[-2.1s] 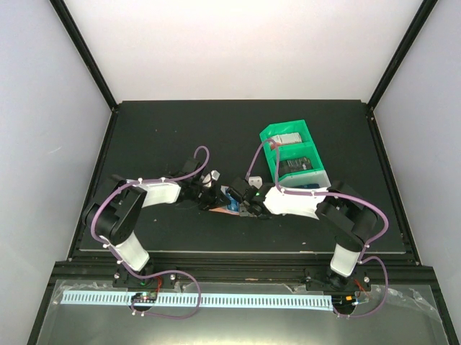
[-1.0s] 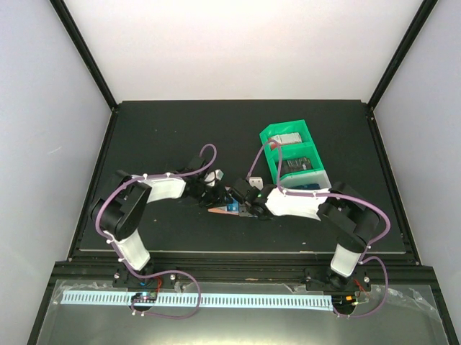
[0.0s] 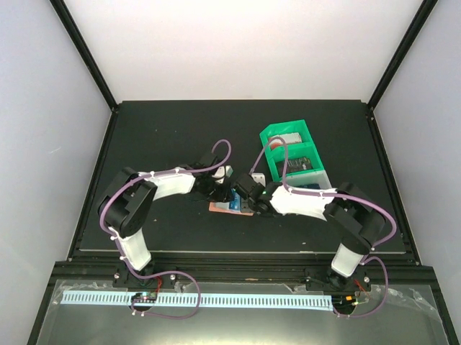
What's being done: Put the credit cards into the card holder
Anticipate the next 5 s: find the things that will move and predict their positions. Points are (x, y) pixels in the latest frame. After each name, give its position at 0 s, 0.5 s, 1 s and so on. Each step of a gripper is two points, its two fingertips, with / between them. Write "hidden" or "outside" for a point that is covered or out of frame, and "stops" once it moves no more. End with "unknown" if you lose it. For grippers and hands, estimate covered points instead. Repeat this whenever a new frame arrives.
right gripper: (236, 187)/(233, 190) (243, 190)/(241, 193) (241, 187)/(239, 191) (248, 187)/(246, 192) (251, 187)/(248, 192) (250, 189)/(248, 196) (251, 194)/(248, 206) stops

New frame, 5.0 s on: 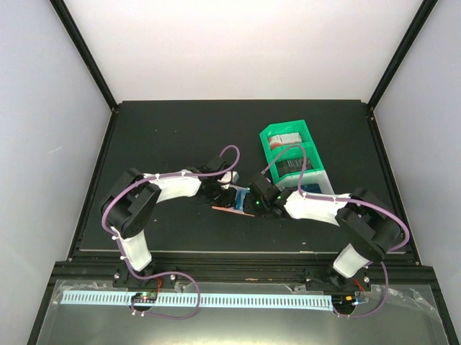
right gripper: (249, 196)/(244, 206) (248, 196)/(244, 206) (247, 198)/(243, 206) (244, 198)/(241, 204) (239, 195)/(238, 200) (237, 194)/(236, 199) (241, 195)/(240, 201) (243, 198)/(241, 204) (242, 199)/(240, 205) (241, 198)/(239, 203) (237, 195)/(236, 200)

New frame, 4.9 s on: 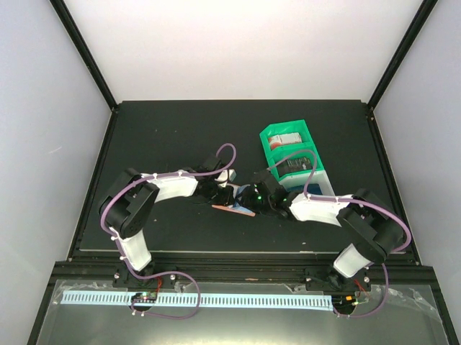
blue credit card: (238, 197) (234, 196) (230, 195) stops
left gripper: (233, 201)/(229, 206) (230, 201)/(225, 205) (221, 197)/(217, 202) (213, 192)/(211, 198) (209, 191)/(207, 198) (223, 191)/(219, 196) (223, 195)/(219, 200) (220, 183)/(217, 190) (220, 174)/(217, 181) (226, 169)/(221, 175) (229, 163)/(222, 168)
right gripper: (238, 196)/(236, 201) (232, 193)/(232, 198) (224, 190)/(227, 197) (219, 190)/(223, 197) (217, 191)/(222, 199) (230, 183)/(232, 192) (247, 189)/(249, 198) (264, 179)/(267, 187) (276, 170)/(280, 176) (279, 169)/(284, 172) (281, 168)/(287, 170)

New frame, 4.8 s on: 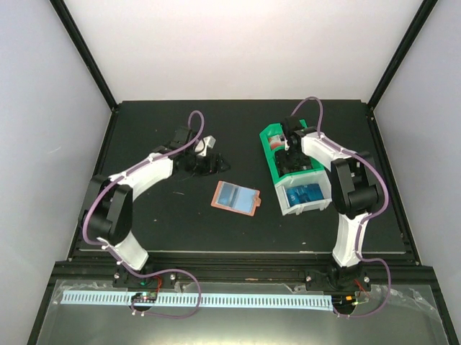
left gripper: (230, 166)/(223, 170) (227, 158)/(218, 162) (225, 151)/(215, 156) (224, 146)/(214, 153) (224, 141)/(213, 149) stops

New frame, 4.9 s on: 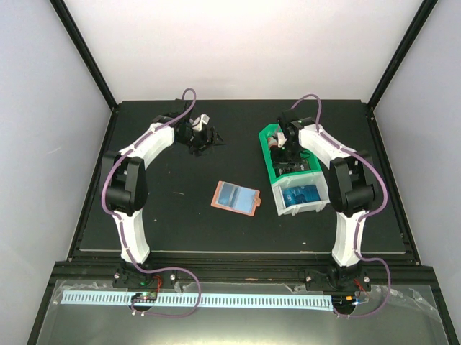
black credit card: (292, 166) (291, 166) (291, 166) (291, 166) (291, 166) (291, 165) (290, 161) (288, 154) (287, 147) (282, 139) (277, 133)
black card with magnetic stripe: hidden hidden hidden hidden hidden hidden hidden hidden (285, 144) (281, 139) (276, 133)
left gripper: (224, 142)/(213, 149) (224, 142)/(213, 149) (224, 143)/(213, 150) (224, 143)/(213, 150) (224, 143)/(213, 150) (224, 143)/(213, 151) (229, 141)/(219, 149) (240, 134)/(233, 143) (251, 127)/(247, 138) (262, 121)/(259, 131) (265, 122)/(263, 131)
right gripper: (276, 164)/(284, 165) (275, 164)/(282, 166) (274, 164)/(282, 165) (275, 165)/(282, 166) (276, 165)/(283, 166) (277, 165)/(283, 166) (279, 161)/(285, 162) (283, 152)/(287, 154) (288, 143)/(290, 146) (286, 135)/(287, 138) (282, 130)/(283, 134)

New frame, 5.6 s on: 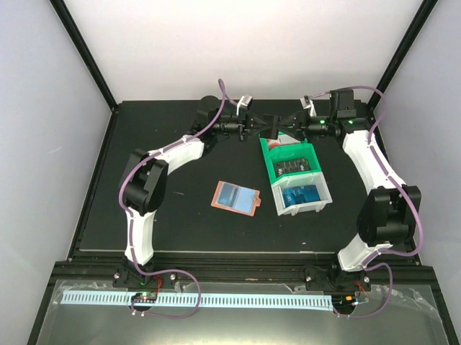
black credit card: (272, 127) (269, 119) (266, 114) (265, 113) (262, 113) (272, 99) (284, 102) (264, 155) (249, 185) (244, 192) (241, 196)
black card with magnetic stripe: (270, 127) (267, 119) (264, 114) (262, 113) (260, 113) (256, 114) (237, 126) (216, 167) (210, 191) (209, 195) (209, 196)
left gripper: (269, 124)/(267, 130) (267, 117)/(266, 120) (265, 111)/(265, 114) (263, 111)/(262, 114) (261, 111)/(260, 114) (258, 111)/(257, 114) (239, 123)/(238, 126) (217, 165)/(216, 168) (211, 186)/(209, 189) (211, 189)/(209, 192) (211, 189)/(208, 193)
right gripper: (277, 124)/(277, 128) (275, 115)/(276, 120) (274, 111)/(274, 114) (271, 110)/(272, 114) (269, 109)/(270, 114) (278, 97)/(278, 100) (290, 100)/(290, 103) (269, 152)/(269, 154) (253, 181)/(253, 184) (248, 188)/(248, 191) (244, 192)/(245, 195)

